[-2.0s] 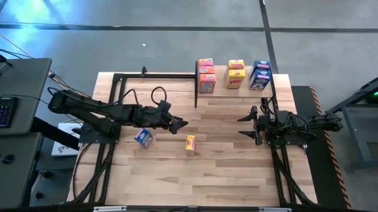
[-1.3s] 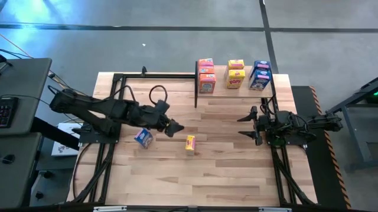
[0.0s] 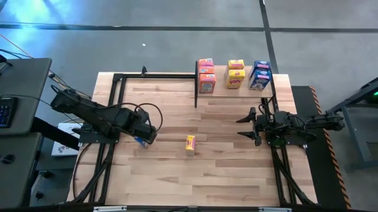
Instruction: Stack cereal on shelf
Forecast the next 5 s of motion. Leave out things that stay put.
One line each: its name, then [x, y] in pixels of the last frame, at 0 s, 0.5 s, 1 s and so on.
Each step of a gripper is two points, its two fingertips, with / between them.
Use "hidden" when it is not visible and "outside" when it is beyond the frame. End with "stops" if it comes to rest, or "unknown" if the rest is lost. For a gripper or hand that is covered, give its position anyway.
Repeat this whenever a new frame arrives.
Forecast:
robot's left gripper: [138, 129]/[147, 134] [138, 129]/[147, 134] [139, 130]/[147, 135] [137, 130]/[146, 136] [138, 132]/[146, 137] [139, 134]/[147, 139] [140, 134]/[145, 139] [140, 134]/[145, 139] [142, 134]/[147, 139] [144, 133]/[149, 137] [152, 129]/[157, 134]
robot's right gripper: [237, 133]/[236, 123] [237, 133]/[236, 123] [237, 133]/[236, 123] [237, 133]/[236, 123] [237, 133]/[235, 123] [237, 133]/[235, 123] [237, 133]/[235, 123] [237, 132]/[235, 123] [238, 130]/[236, 120] [239, 127]/[237, 117] [242, 124]/[240, 114]

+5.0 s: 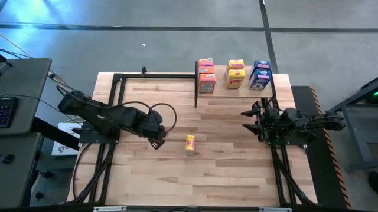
blue cereal box: hidden hidden hidden [188, 121] [193, 124] [197, 125] [200, 125] stops
robot's left gripper: [152, 129]/[157, 134] [163, 123]/[167, 129] [174, 115]/[177, 122] [181, 115]/[182, 123] [186, 120]/[188, 128] [189, 120]/[190, 128] [192, 119]/[193, 127] stops
robot's right gripper: [242, 124]/[240, 114] [249, 120]/[247, 109] [242, 118]/[241, 107] [226, 122]/[226, 111] [215, 127]/[214, 116] [205, 129]/[203, 117] [199, 129]/[198, 117] stops

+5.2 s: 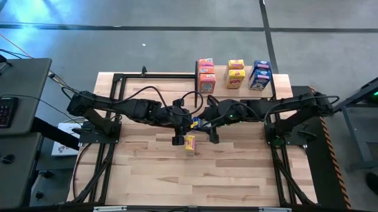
blue cereal box: [202, 124] [201, 124] [201, 124] [201, 124] [202, 123] [209, 119] [226, 114] [239, 111] [244, 108] [245, 105] [245, 104]
robot's left gripper: [194, 119]/[194, 128] [192, 120]/[192, 128] [192, 120]/[192, 128] [192, 117]/[192, 129] [192, 116]/[192, 130] [192, 114]/[192, 128] [189, 113]/[190, 127] [179, 107]/[181, 120] [171, 109]/[172, 122] [161, 113]/[162, 124] [154, 114]/[155, 126]
robot's right gripper: [194, 129]/[194, 119] [194, 128]/[193, 120] [194, 128]/[193, 121] [194, 128]/[194, 121] [197, 128]/[197, 121] [208, 121]/[208, 114] [226, 114]/[228, 108] [239, 112]/[242, 106] [244, 109]/[246, 103] [246, 106]/[248, 100] [245, 105]/[247, 99]

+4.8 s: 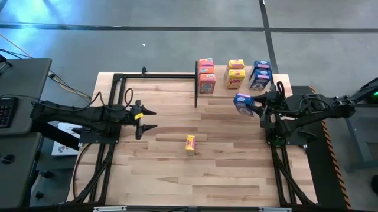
blue cereal box: [245, 104] [245, 104] [244, 104] [244, 105] [248, 104] [255, 101] [258, 98] [256, 97] [256, 97] stops
robot's right gripper: [245, 105]/[247, 99] [245, 105]/[247, 99] [245, 105]/[247, 99] [245, 105]/[247, 99] [248, 104]/[250, 98] [257, 102]/[259, 96] [255, 100]/[258, 95] [253, 97]/[257, 93] [254, 97]/[258, 92] [256, 93]/[260, 89] [255, 94]/[259, 89]

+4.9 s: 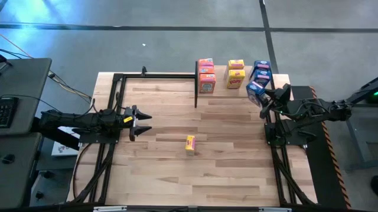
blue cereal box: [256, 94] [255, 93] [255, 93] [253, 93] [251, 92] [252, 90] [252, 91] [251, 91] [247, 97] [241, 104] [233, 109]
robot's right gripper: [255, 94]/[259, 89] [254, 95]/[258, 90] [253, 95]/[257, 89] [253, 94]/[257, 89] [249, 93]/[253, 88] [250, 90]/[255, 86] [250, 90]/[255, 86] [251, 90]/[255, 86] [246, 97]/[249, 92] [242, 104]/[244, 99] [232, 110]/[234, 104]

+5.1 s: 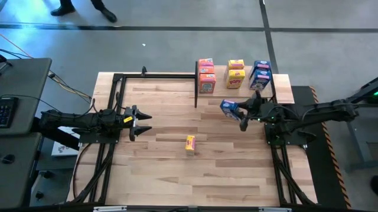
blue cereal box: [231, 110] [221, 115] [209, 117] [201, 114] [199, 114] [198, 115] [197, 117] stops
robot's right gripper: [230, 110]/[233, 105] [222, 115]/[224, 109] [210, 120]/[211, 114] [202, 115]/[204, 110] [197, 114]/[200, 109] [195, 118]/[198, 113] [197, 119]/[200, 114] [199, 122]/[202, 116] [201, 121]/[206, 114] [204, 118]/[208, 110] [201, 118]/[204, 109]

